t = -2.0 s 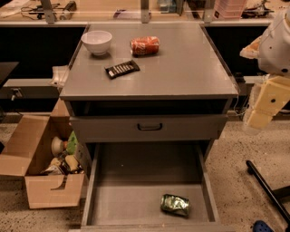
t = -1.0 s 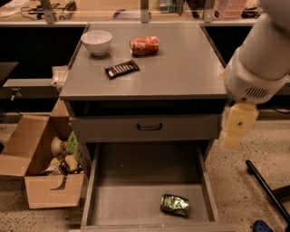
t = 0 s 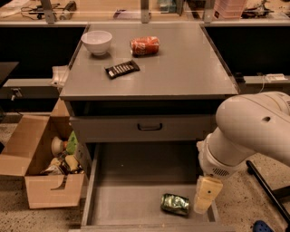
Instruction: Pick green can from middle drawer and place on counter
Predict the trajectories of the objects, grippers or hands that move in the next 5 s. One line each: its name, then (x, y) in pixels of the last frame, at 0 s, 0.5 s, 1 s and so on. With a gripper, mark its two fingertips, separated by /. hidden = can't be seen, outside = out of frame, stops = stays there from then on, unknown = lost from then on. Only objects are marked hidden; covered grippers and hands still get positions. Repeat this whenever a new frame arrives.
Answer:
green can: (175, 205) (175, 205) (175, 205) (175, 205) (175, 205) (175, 205) (175, 205) (174, 202) (171, 193) (171, 192) (172, 186)
robot gripper: (199, 212)/(198, 144) (197, 214)/(196, 147) (191, 219)/(190, 158) (184, 220)/(182, 167) (179, 219)/(177, 170) (176, 217)/(176, 172) (174, 214)/(176, 174) (174, 211)/(177, 176) (172, 204)/(175, 179) (172, 203)/(173, 182) (174, 196)/(174, 177)

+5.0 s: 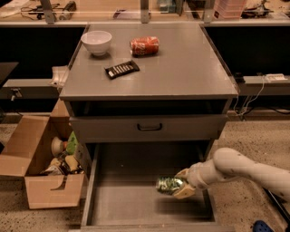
green can: (172, 186) (176, 182) (179, 179) (180, 172) (179, 164) (177, 153) (178, 134) (180, 97) (184, 70) (184, 61) (186, 57)
robot gripper: (174, 196)/(174, 177) (179, 193)/(179, 172) (181, 189)/(181, 168) (183, 184)/(182, 161) (180, 176)/(179, 150) (178, 166)/(178, 139) (177, 146)/(179, 121) (179, 112)/(184, 86) (182, 84)/(188, 60) (182, 75)/(190, 53) (184, 71)/(193, 51)

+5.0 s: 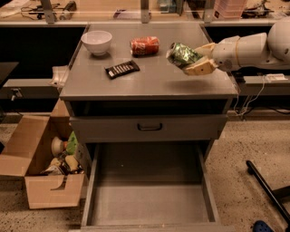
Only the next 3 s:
green can: (186, 57) (182, 54) (180, 50) stops
robot gripper: (184, 71)/(193, 51) (180, 68)/(190, 49) (178, 62)/(189, 46) stops

